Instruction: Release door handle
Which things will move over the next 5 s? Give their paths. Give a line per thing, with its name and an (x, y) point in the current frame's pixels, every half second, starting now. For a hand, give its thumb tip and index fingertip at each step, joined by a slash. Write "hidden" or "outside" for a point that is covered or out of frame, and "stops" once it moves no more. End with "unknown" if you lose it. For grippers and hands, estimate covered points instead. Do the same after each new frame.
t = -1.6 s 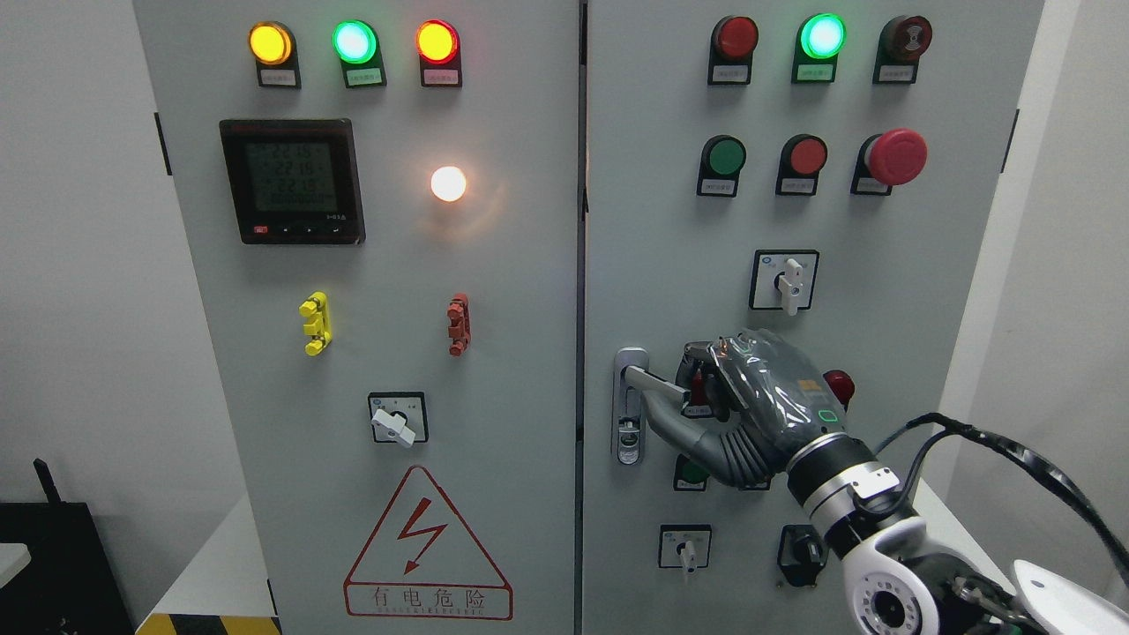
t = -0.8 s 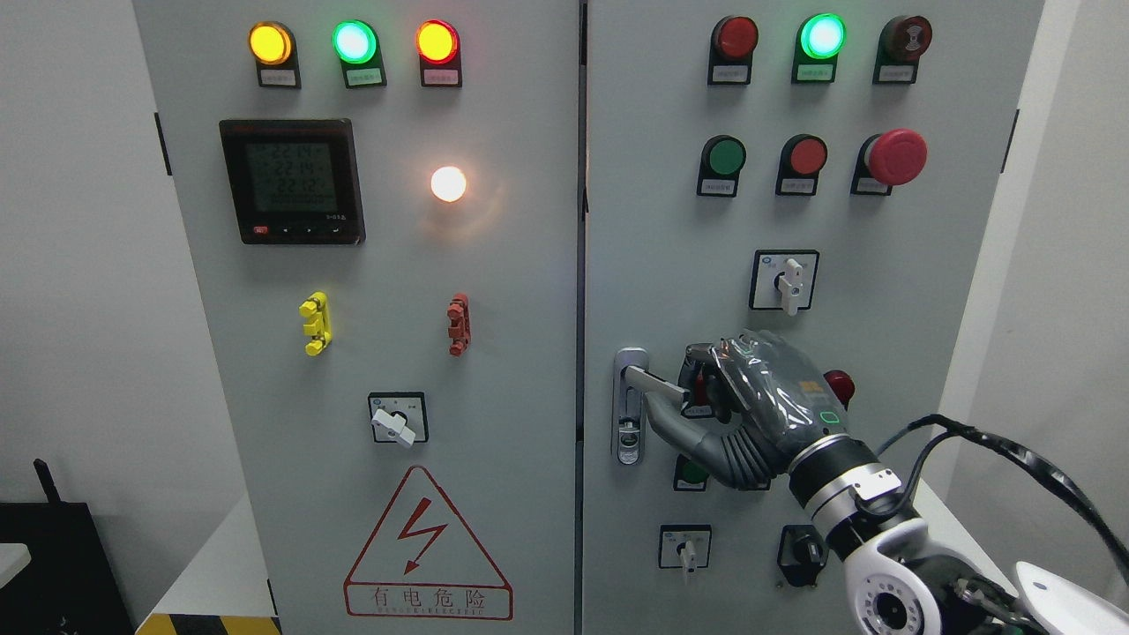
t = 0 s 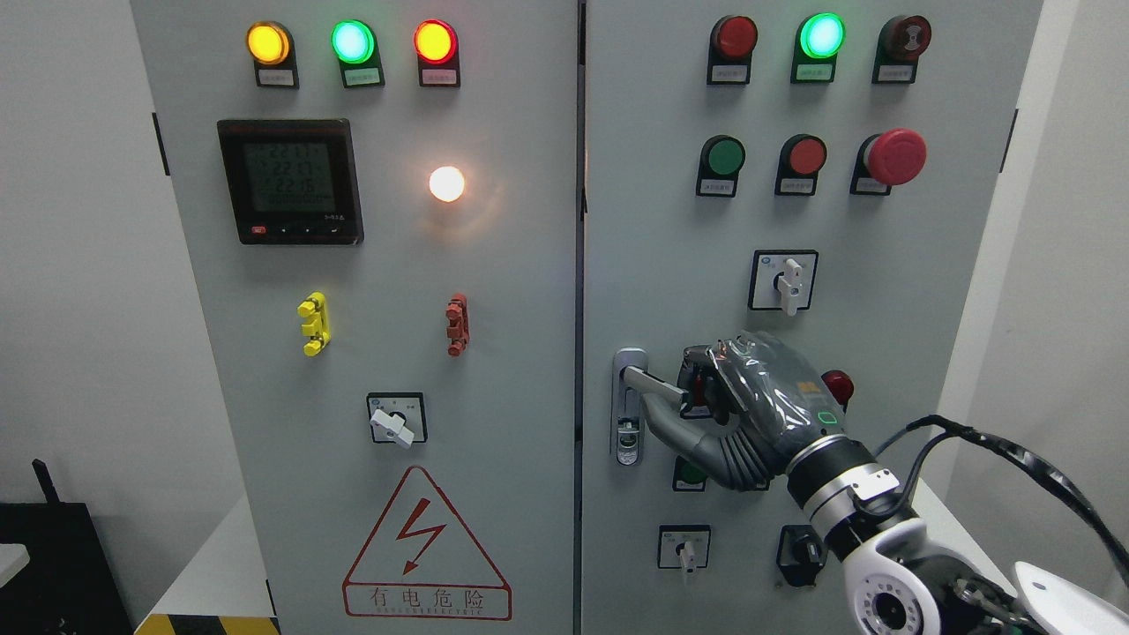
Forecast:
grey robot hand: (647, 399)/(684, 386) (635, 385)/(684, 388) (634, 382)/(685, 384) (634, 380)/(686, 381) (636, 379)/(684, 381) (639, 377)/(679, 382) (639, 372)/(676, 379) (635, 367)/(667, 368) (628, 359)/(659, 359) (618, 349)/(648, 350) (606, 340)/(637, 341)

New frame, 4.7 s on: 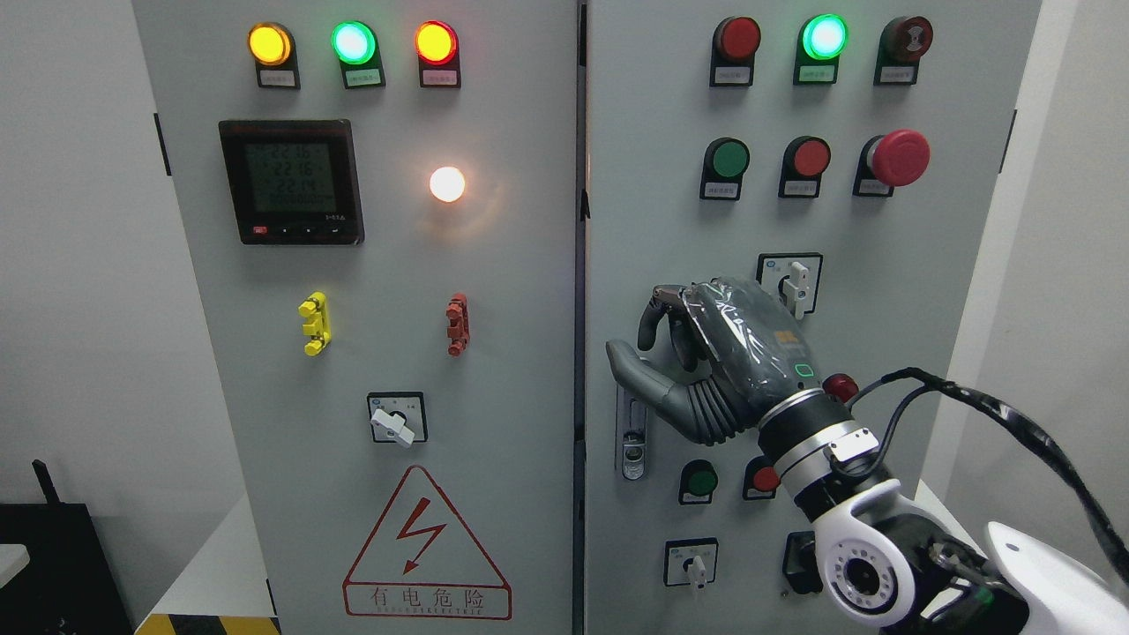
grey cabinet door with lever handle: (792, 314) (796, 316) (803, 317) (811, 318) (820, 319) (837, 320) (859, 322) (870, 323) stops
grey robot hand: (614, 346)/(644, 347) (600, 335)/(632, 337) (607, 307)/(644, 314) (619, 280)/(669, 296) (632, 252)/(695, 279) (643, 251)/(719, 282) (692, 242)/(777, 274) (808, 236)/(884, 264) (953, 231)/(1011, 254) outside outside

